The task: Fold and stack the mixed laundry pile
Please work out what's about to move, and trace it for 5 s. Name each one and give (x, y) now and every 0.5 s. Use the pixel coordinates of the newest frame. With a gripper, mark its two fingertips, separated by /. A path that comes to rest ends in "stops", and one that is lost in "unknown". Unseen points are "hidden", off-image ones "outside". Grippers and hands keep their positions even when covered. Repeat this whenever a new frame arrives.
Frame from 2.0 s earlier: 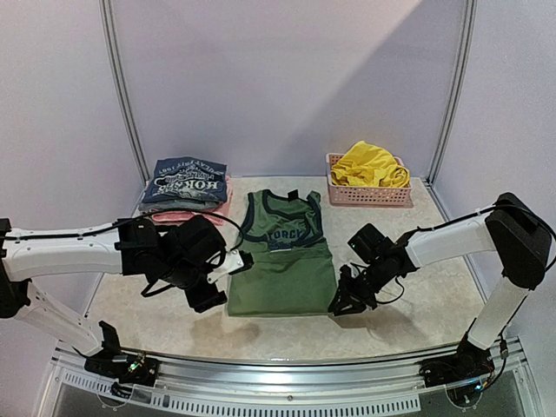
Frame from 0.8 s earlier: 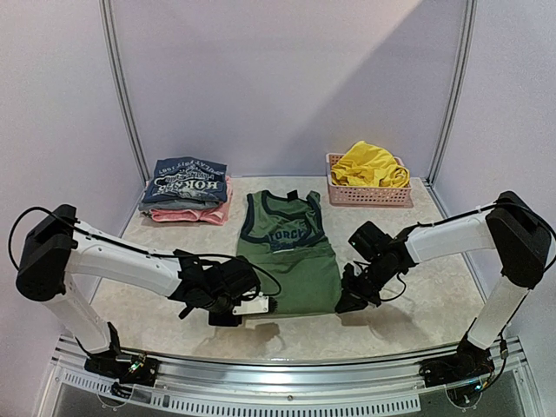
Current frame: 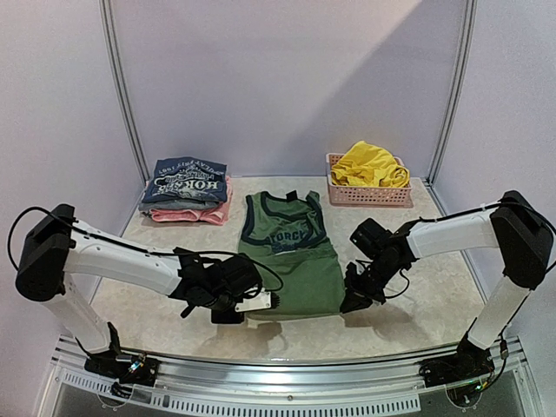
green tank top: (287, 259) (287, 270) (285, 297) (282, 299) (280, 289) (278, 280) (275, 280) (270, 279) (262, 271) (259, 268) (258, 268)
robot's left gripper: (240, 306)/(240, 306) (247, 321)/(247, 321) (261, 344)/(261, 344) (257, 339)/(257, 339) (226, 287)/(226, 287) (222, 267)/(222, 267) (222, 261)/(222, 261) (220, 257)/(220, 257) (211, 248)/(211, 248) (198, 227)/(214, 230) (226, 230)/(235, 233)
robot's right gripper: (342, 310)/(343, 310) (352, 311)/(352, 312) (368, 323)/(369, 324) (370, 291)/(370, 291) (333, 238)/(334, 238) (315, 223)/(316, 224) (307, 229)/(308, 229) (291, 222)/(297, 227) (298, 213)/(311, 223) (292, 216)/(302, 222) (278, 212)/(284, 216)

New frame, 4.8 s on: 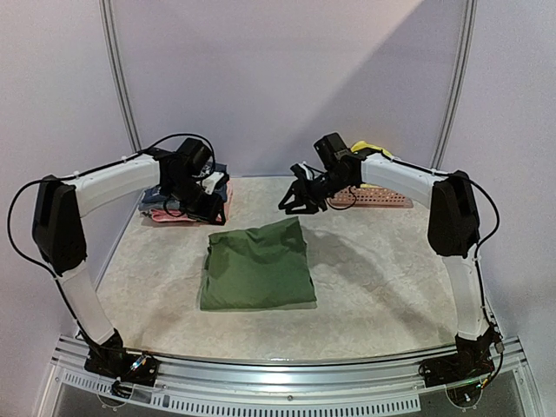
robot's left gripper: (214, 221)/(224, 223) (235, 240)/(243, 242) (230, 239)/(238, 240) (220, 243)/(227, 243) (196, 219)/(206, 219) (157, 206)/(188, 207) (178, 216)/(204, 218) (195, 238)/(216, 241) (204, 243)/(220, 244) (216, 244)/(220, 245) (221, 232)/(222, 232)
robot's right gripper: (281, 208)/(287, 212) (280, 225)/(285, 229) (286, 232)/(291, 235) (287, 232)/(291, 236) (287, 227)/(292, 231) (297, 197)/(303, 200) (321, 227)/(328, 230) (327, 230)/(344, 235) (324, 228)/(343, 235) stops

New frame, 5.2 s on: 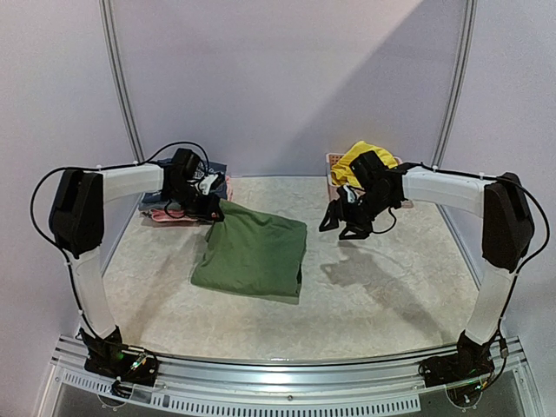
green tank top: (255, 253) (246, 237) (237, 220) (226, 205) (210, 191) (197, 182) (187, 168) (183, 168) (181, 173) (179, 177) (178, 178)
robot's left gripper: (222, 219)/(222, 219) (221, 202)/(222, 202) (218, 186)/(218, 186) (210, 163)/(211, 163) (183, 149)/(184, 149) (170, 140)/(170, 140) (161, 125)/(162, 125) (157, 114)/(157, 114) (160, 127)/(160, 127) (144, 150)/(145, 150) (142, 157)/(154, 152)
robot's right gripper: (321, 229)/(340, 237) (322, 231)/(342, 239) (323, 232)/(342, 240) (323, 235)/(343, 242) (323, 236)/(343, 244) (323, 237)/(342, 244) (321, 239)/(340, 246) (318, 240)/(338, 248) (317, 247)/(337, 254) (313, 249)/(333, 256) (304, 248)/(325, 255)

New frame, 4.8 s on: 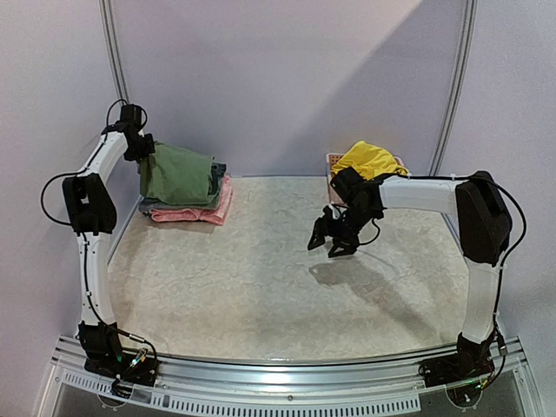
robot's left gripper: (143, 153)/(143, 153) (138, 157)/(160, 147) (136, 137)/(157, 128) (199, 142)/(217, 142) (203, 165)/(219, 169) (207, 171)/(207, 171) (200, 156)/(201, 156) (189, 152)/(212, 149) (138, 166)/(155, 158) (133, 186)/(141, 178) (170, 179)/(178, 175)
robot's right gripper: (309, 248)/(329, 256) (297, 233)/(317, 241) (280, 208)/(298, 218) (300, 239)/(319, 248) (315, 257)/(335, 265) (313, 259)/(333, 266) (310, 256)/(330, 264) (303, 252)/(324, 260) (288, 239)/(308, 248) (285, 238)/(305, 247) (283, 233)/(303, 241)

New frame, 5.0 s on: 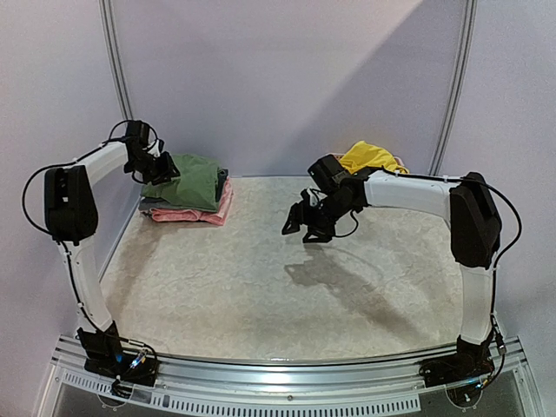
robot's left gripper: (170, 179)/(178, 175) (172, 170)/(180, 167) (188, 150)/(194, 147) (198, 155)/(202, 152) (193, 158)/(197, 155) (179, 135)/(191, 127) (158, 121)/(176, 108) (150, 141)/(175, 129) (141, 171)/(175, 166) (139, 196)/(172, 187) (155, 202)/(188, 199)
robot's right gripper: (283, 233)/(303, 241) (287, 239)/(308, 246) (291, 244)/(312, 249) (295, 249)/(317, 254) (302, 253)/(324, 255) (297, 239)/(319, 242) (287, 187)/(309, 192) (296, 168)/(326, 174) (334, 157)/(363, 168) (358, 149)/(382, 164) (352, 159)/(376, 171)

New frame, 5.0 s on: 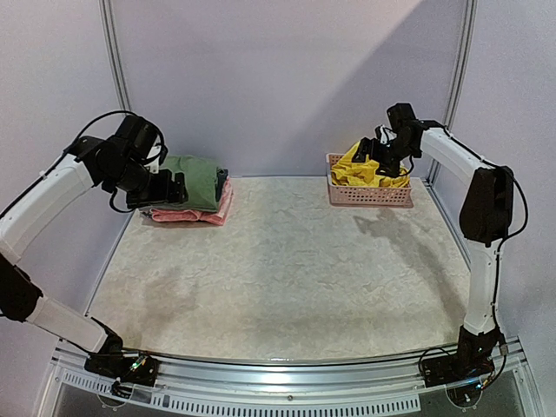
yellow shorts: (369, 169) (369, 169) (369, 169) (369, 169) (368, 169) (365, 146) (355, 112) (326, 119) (337, 106) (344, 100) (332, 114)
robot's left gripper: (154, 202)/(187, 199) (163, 205)/(194, 205) (170, 215)/(200, 211) (170, 216)/(201, 212) (171, 218)/(201, 215) (173, 211)/(203, 207) (190, 192)/(216, 188) (242, 181)/(266, 186) (289, 205)/(307, 215) (303, 202)/(327, 220) (318, 208)/(330, 217)
robot's right gripper: (353, 160)/(376, 172) (361, 159)/(385, 170) (368, 175)/(390, 185) (369, 175)/(387, 184) (376, 178)/(377, 178) (375, 117)/(376, 117) (374, 51)/(374, 51) (338, 23)/(339, 24) (344, 13)/(344, 13) (352, 6)/(353, 6) (338, 1)/(338, 2)

